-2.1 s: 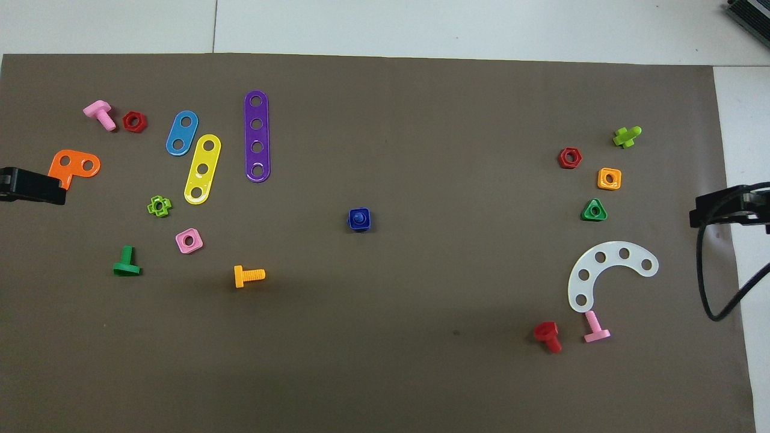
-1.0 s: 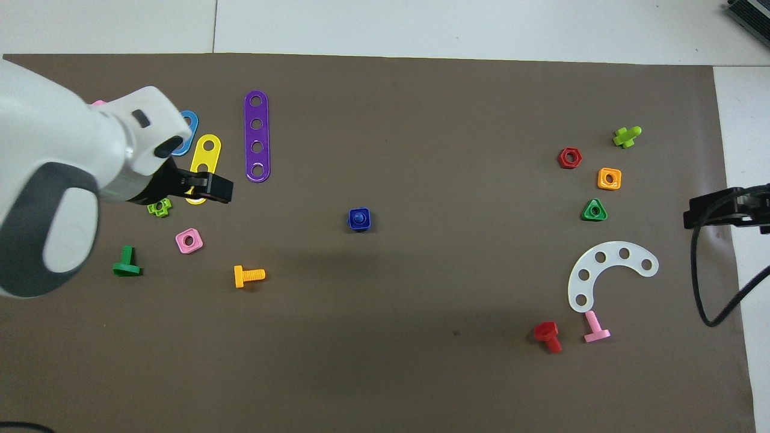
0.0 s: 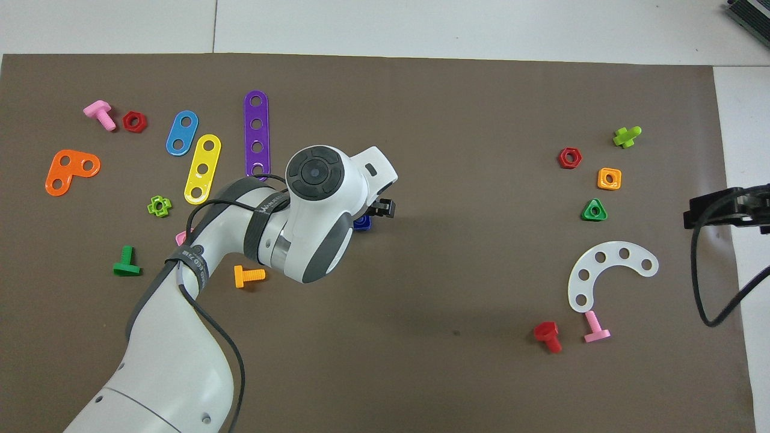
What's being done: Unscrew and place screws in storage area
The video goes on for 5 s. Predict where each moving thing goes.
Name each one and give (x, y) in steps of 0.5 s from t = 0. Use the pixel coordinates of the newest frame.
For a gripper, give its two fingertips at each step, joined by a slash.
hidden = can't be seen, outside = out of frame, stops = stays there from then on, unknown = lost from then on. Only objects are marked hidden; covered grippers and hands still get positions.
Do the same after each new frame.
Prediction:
blue square nut: (359, 219) (359, 219) hidden hidden (355, 211) (299, 197) (254, 206) (251, 219) stops
robot's left gripper: (380, 207)/(341, 202) (378, 218)/(345, 212) (376, 222)/(349, 217) (372, 221)/(351, 217) (369, 212)/(347, 208) (306, 183)/(283, 183) (261, 210)/(240, 209) (265, 219)/(231, 215) (183, 183)/(136, 181) (89, 197)/(35, 193) (44, 217)/outside

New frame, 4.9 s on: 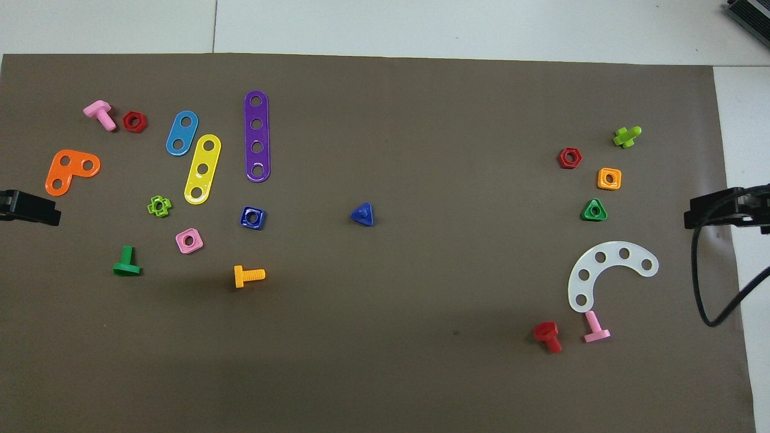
blue triangular-head screw: (362, 215) (362, 215) (362, 215) hidden hidden hidden hidden hidden (539, 185) (553, 196) (563, 209)
robot's left gripper: (47, 216)/outside (47, 216)/outside (48, 214)/outside (39, 215)/outside (39, 215)/outside (39, 215)/outside (39, 215)/outside (42, 215)/outside (51, 214)/outside (68, 228)/(4, 228) (54, 232)/outside
robot's right gripper: (765, 225)/(693, 220) (684, 200)/(616, 195) (426, 194)/(376, 184) (385, 209)/(343, 203) (376, 225)/(353, 223) (380, 217)/(357, 216) (377, 213)/(357, 212) (376, 207)/(368, 207) (497, 164)/(487, 163) (583, 193)/(574, 193) (575, 203)/(566, 203)

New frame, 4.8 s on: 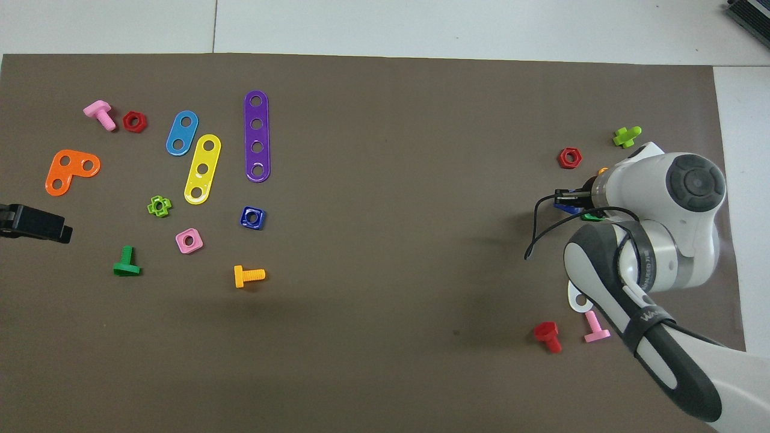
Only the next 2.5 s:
robot's left gripper: (59, 233)/outside (45, 221)/outside (46, 211)/outside (39, 196)/outside (35, 200)/outside (38, 203)/outside
robot's right gripper: (577, 199)/(569, 199) (578, 203)/(563, 202) (674, 180)/(618, 174) outside/(710, 205) outside/(717, 217) outside/(710, 218)

